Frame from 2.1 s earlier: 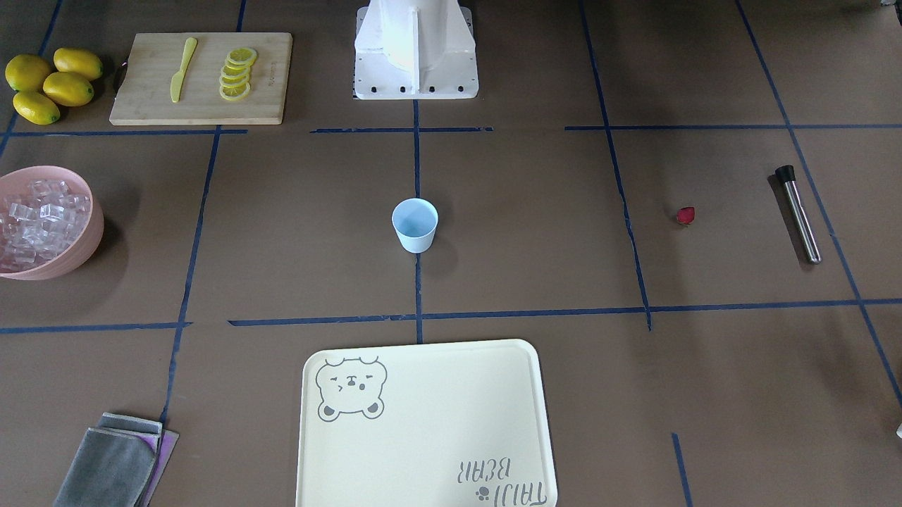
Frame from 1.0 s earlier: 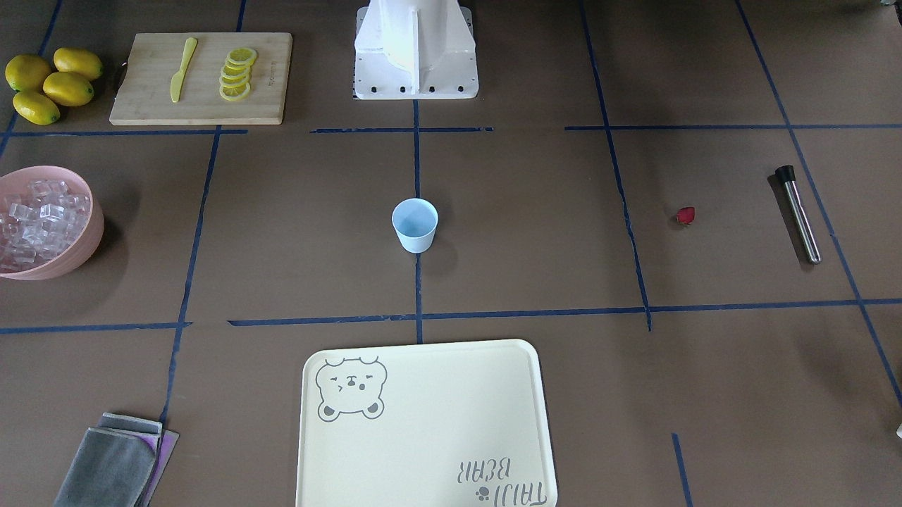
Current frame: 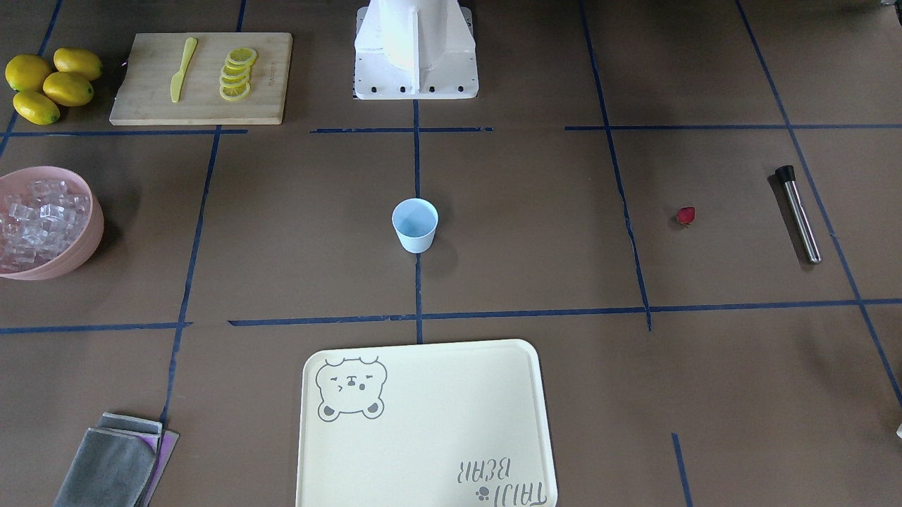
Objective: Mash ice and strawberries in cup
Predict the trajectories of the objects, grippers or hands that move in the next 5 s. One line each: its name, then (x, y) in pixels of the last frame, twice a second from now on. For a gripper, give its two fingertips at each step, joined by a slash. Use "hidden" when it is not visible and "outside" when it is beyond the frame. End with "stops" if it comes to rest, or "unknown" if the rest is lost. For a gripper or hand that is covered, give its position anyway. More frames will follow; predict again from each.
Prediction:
clear ice cube: (21, 213) (21, 213) (21, 213) (21, 213) (21, 213) (21, 213) (20, 213) (18, 213) (16, 213) (52, 200) (94, 186)
robot's right gripper: outside outside (23, 206)/outside (28, 208)/outside (32, 208)/outside (36, 209)/outside (34, 210)/outside (37, 210)/(2, 217) (28, 212)/(13, 215) outside (19, 177)/(2, 180)

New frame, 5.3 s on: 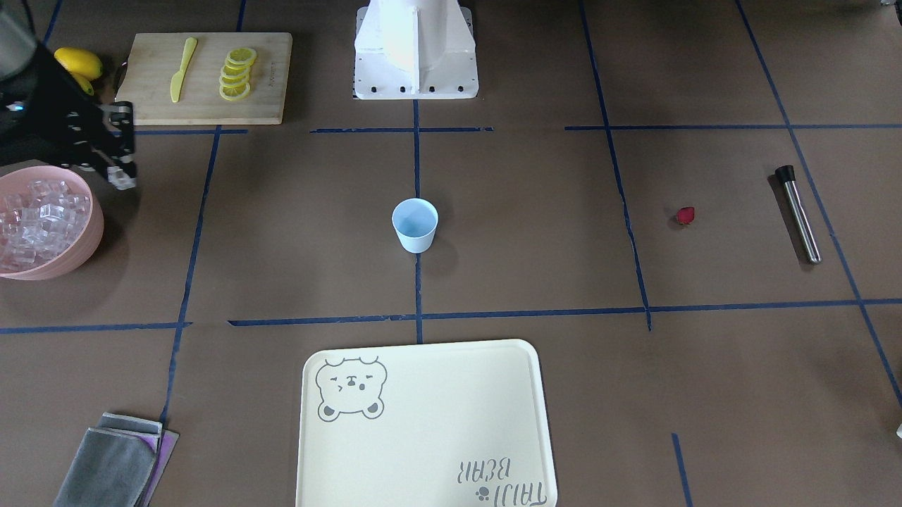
clear ice cube: (121, 177) (312, 184) (362, 192) (391, 201) (419, 209) (417, 217) (415, 225) stops
robot's right gripper: (135, 176)/(119, 179) (326, 183)/(311, 185) (410, 197)/(398, 198) (422, 204)/(409, 206) (428, 206)/(414, 208) (436, 205)/(406, 208) (442, 203)/(406, 207) (441, 197)/(383, 202) (284, 172)/(215, 175) (105, 158)/(37, 161) (54, 172)/outside

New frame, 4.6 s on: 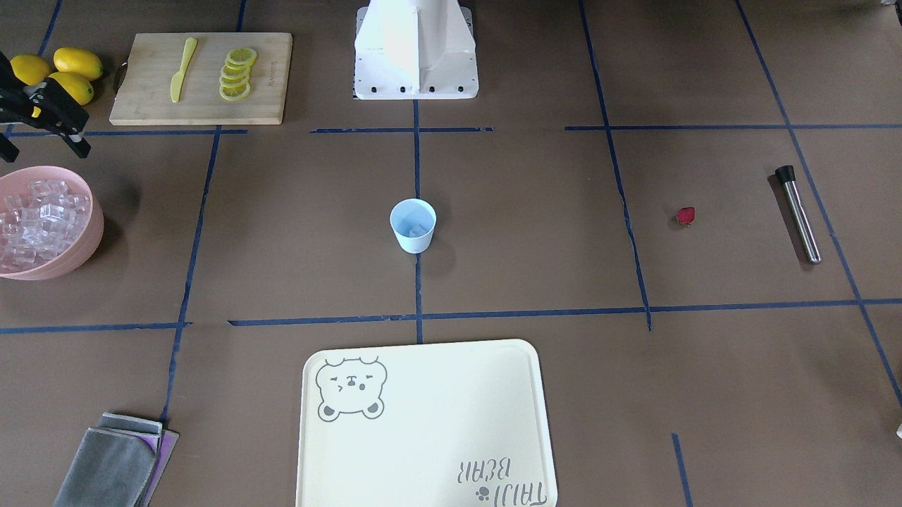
clear ice cube: (52, 214) (52, 214) (52, 214) (52, 214) (52, 214) (52, 214) (52, 214) (51, 214) (44, 210) (38, 198) (131, 188)
robot's right gripper: (85, 156)/(19, 160) (50, 181)/outside (49, 200)/outside (74, 205)/(27, 208) (76, 207)/(34, 210) (74, 208)/(32, 209) (72, 209)/(33, 210) (70, 211)/(33, 212) (64, 211)/(44, 212) (52, 198)/(39, 198) (104, 189)/(90, 190)

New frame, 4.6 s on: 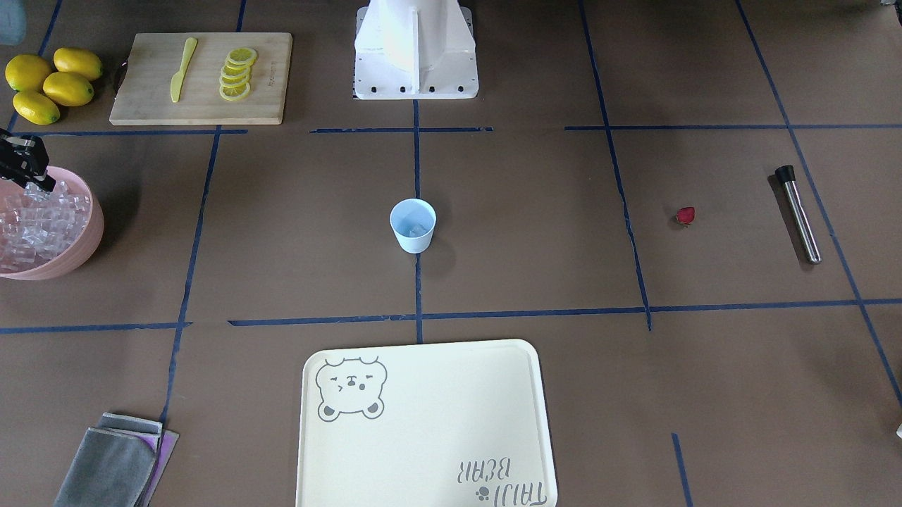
clear ice cube: (37, 192) (161, 187) (264, 187) (321, 195) (379, 204) (422, 212) (418, 219) (415, 226) stops
robot's right gripper: (53, 191)/(40, 191) (139, 188)/(124, 189) (316, 190)/(302, 190) (410, 206)/(397, 205) (428, 210)/(415, 209) (430, 212)/(417, 211) (434, 212)/(409, 210) (440, 213)/(399, 210) (383, 217)/(322, 215) (164, 213)/(91, 218) (31, 210)/outside

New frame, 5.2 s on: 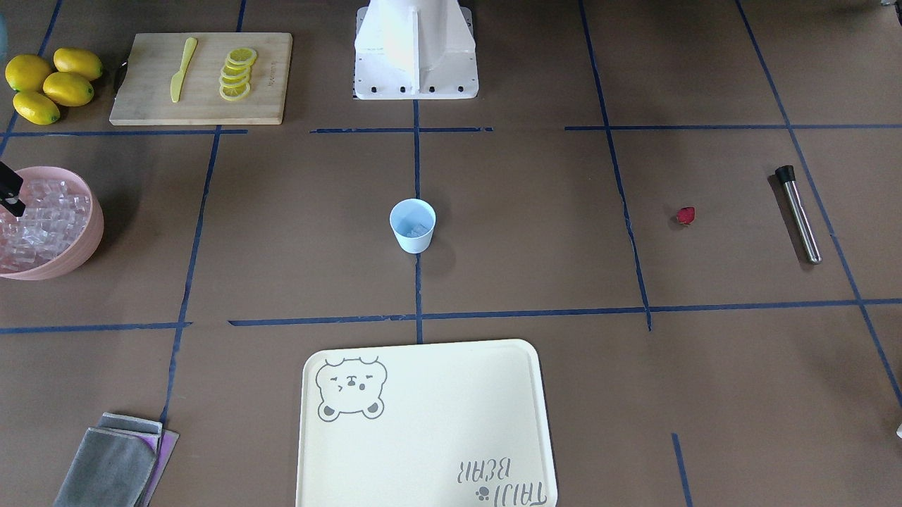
clear ice cube: (31, 235) (31, 235) (31, 235) (31, 235) (31, 235) (31, 235) (30, 235) (33, 228) (45, 204) (111, 188) (291, 189)
robot's right gripper: (21, 215)/outside (17, 222)/outside (45, 223)/outside (50, 225)/(1, 231) (52, 232)/(7, 237) (51, 233)/(15, 238) (52, 233)/(18, 238) (43, 234)/(30, 236) (36, 201)/(21, 203) (119, 188)/(103, 190) (302, 189)/(288, 190)

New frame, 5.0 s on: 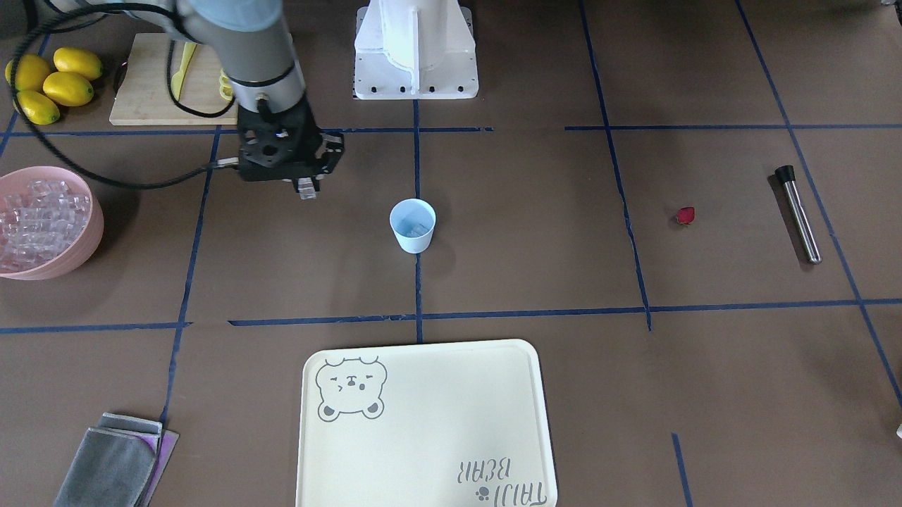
clear ice cube: (306, 189) (365, 200) (406, 207) (410, 206) (412, 212) (414, 219) stops
robot's left gripper: outside outside outside outside outside outside outside outside/(860, 212) (807, 229)/(756, 229) (745, 221)/(698, 224) (715, 218)/(671, 222)
robot's right gripper: (314, 190)/(300, 191) (403, 207)/(390, 208) (414, 206)/(401, 206) (417, 206)/(405, 206) (420, 206)/(404, 207) (421, 206)/(404, 207) (435, 203)/(397, 206) (444, 200)/(388, 204) (378, 219)/(314, 221) (232, 235)/(159, 243) (103, 241)/(24, 254)

